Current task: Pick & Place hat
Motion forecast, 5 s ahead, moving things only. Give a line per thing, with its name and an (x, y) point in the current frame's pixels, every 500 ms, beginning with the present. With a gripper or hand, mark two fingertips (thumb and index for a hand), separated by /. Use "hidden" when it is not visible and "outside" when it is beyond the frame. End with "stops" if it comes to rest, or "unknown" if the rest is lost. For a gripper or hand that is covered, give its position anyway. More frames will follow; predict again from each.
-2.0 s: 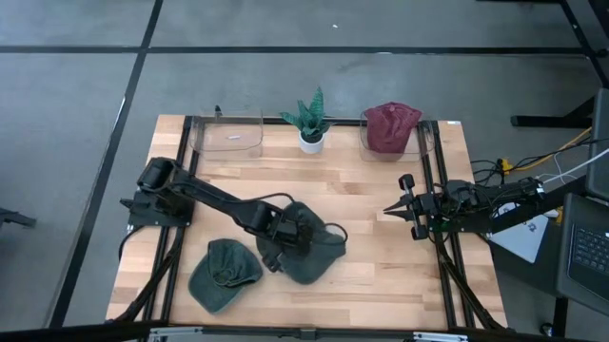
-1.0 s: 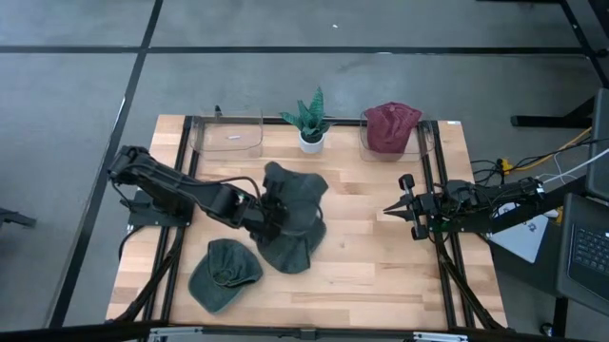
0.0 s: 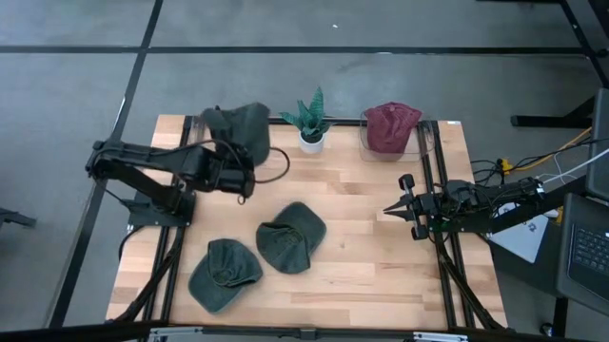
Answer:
dark green cap: (239, 133) (213, 113) (216, 112) (218, 109) (221, 112) (227, 117) (229, 123) stops
human hand: outside outside outside outside outside outside (235, 340)/(223, 340) outside (202, 340)/(187, 340) (191, 340)/(172, 337) (192, 340)/(168, 328)
robot's left gripper: (238, 143)/(238, 143) (217, 127)/(217, 128) (225, 125)/(225, 126) (225, 122)/(225, 122) (228, 125)/(228, 125) (233, 127)/(233, 127) (229, 122)/(230, 128) (232, 119)/(234, 126) (240, 115)/(244, 119) (234, 102)/(234, 103) (229, 105)/(236, 107)

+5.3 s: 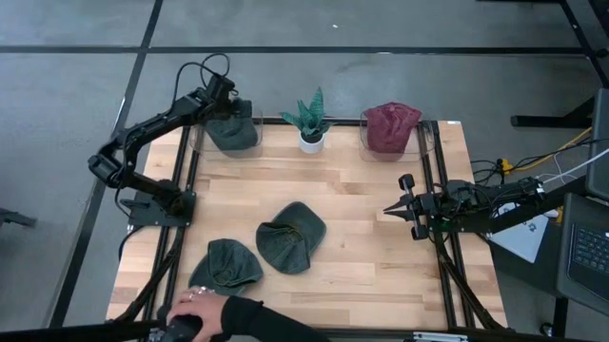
dark green cap: (232, 125) (232, 125) (233, 126) (234, 129) (236, 131) (238, 137) (233, 140) (233, 145) (242, 153) stops
clear plastic container: (227, 135) (227, 135) (227, 135) (228, 138) (229, 141) (229, 147) (228, 151) (228, 154) stops
human hand: (194, 340)/(167, 321) (200, 339)/(176, 314) (205, 339)/(184, 312) (213, 340)/(189, 320) (208, 340)/(184, 330) (203, 340)/(183, 337) (202, 340)/(184, 340) (206, 340)/(191, 340) (217, 340)/(207, 339) outside outside
robot's left gripper: (230, 109)/(240, 109) (229, 111)/(240, 111) (234, 112)/(241, 112) (247, 121)/(247, 122) (244, 120)/(244, 120) (246, 137)/(246, 137) (237, 125)/(237, 125) (237, 138)/(237, 138) (249, 157)/(249, 159) (248, 153)/(248, 164) (251, 144)/(251, 160)

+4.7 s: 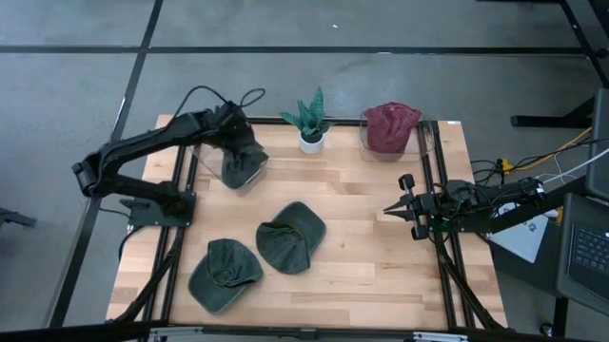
dark green cap: (290, 237) (290, 237) (290, 237) (290, 237) (290, 237) (292, 241) (293, 238) (287, 207) (270, 200) (260, 211) (256, 223)
robot's left gripper: (249, 142)/(250, 156) (254, 163)/(252, 179) (256, 201)/(250, 216) (263, 218)/(257, 233) (264, 218)/(262, 233) (265, 236)/(264, 241) (265, 232)/(265, 232) (262, 198)/(262, 198) (250, 177)/(250, 177) (247, 190)/(247, 191) (241, 210)/(241, 210)

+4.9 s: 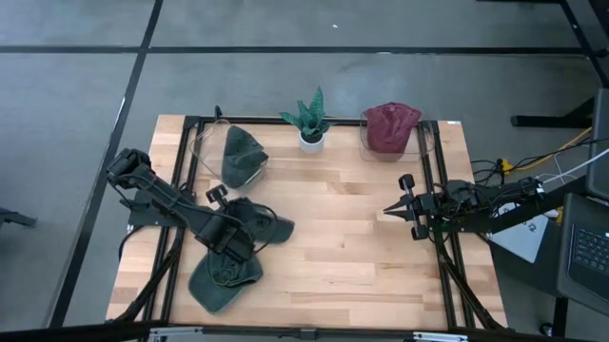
dark green cap: (258, 221) (249, 232) (240, 242) (234, 252) (238, 259) (242, 266) stops
dark green cap: (224, 276) (221, 279) (219, 282) (217, 285) stops
robot's left gripper: (241, 206)/(241, 206) (246, 217)/(246, 218) (225, 248)/(226, 248) (212, 273)/(213, 275) (213, 277)/(215, 287) (213, 276)/(216, 292) (212, 277)/(212, 293) (227, 267)/(224, 283) (237, 256)/(233, 271) (236, 241)/(232, 256) (242, 260)/(234, 274)

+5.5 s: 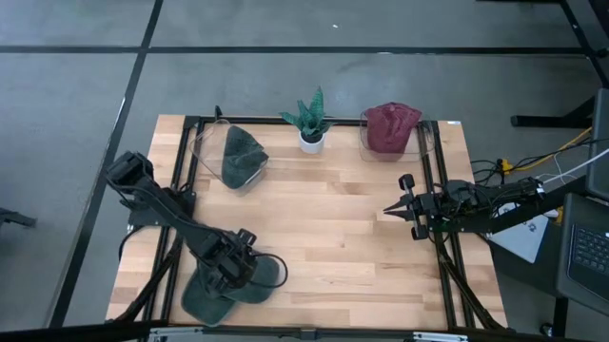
dark green cap: (244, 269) (245, 268) (247, 267) (249, 263) (251, 258) (246, 248) (238, 236) (232, 223) (233, 201) (231, 179) (223, 157)
robot's left gripper: (247, 259)/(240, 271) (248, 258)/(244, 268) (246, 262)/(246, 263) (246, 257)/(246, 257) (246, 249)/(246, 250) (240, 241)/(240, 242) (232, 232)/(232, 232) (228, 224)/(228, 224) (227, 207)/(227, 207) (223, 175)/(223, 175) (218, 153)/(218, 153)

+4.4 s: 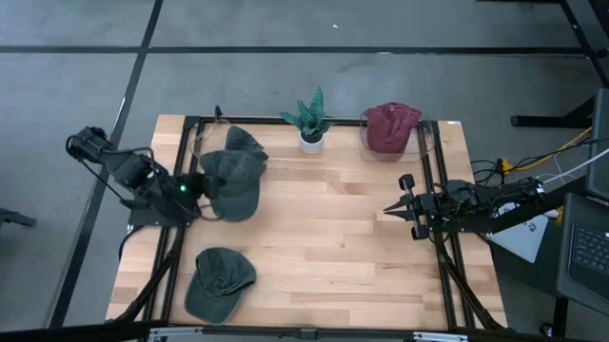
dark green cap: (233, 183) (223, 161) (225, 145) stops
robot's left gripper: (225, 181)/(225, 181) (218, 156)/(218, 156) (228, 144)/(228, 144) (228, 147)/(228, 147) (236, 146)/(235, 148) (233, 136)/(237, 146) (230, 140)/(236, 149) (210, 138)/(219, 141) (213, 144)/(221, 145) (208, 139)/(217, 142) (212, 138)/(221, 141)

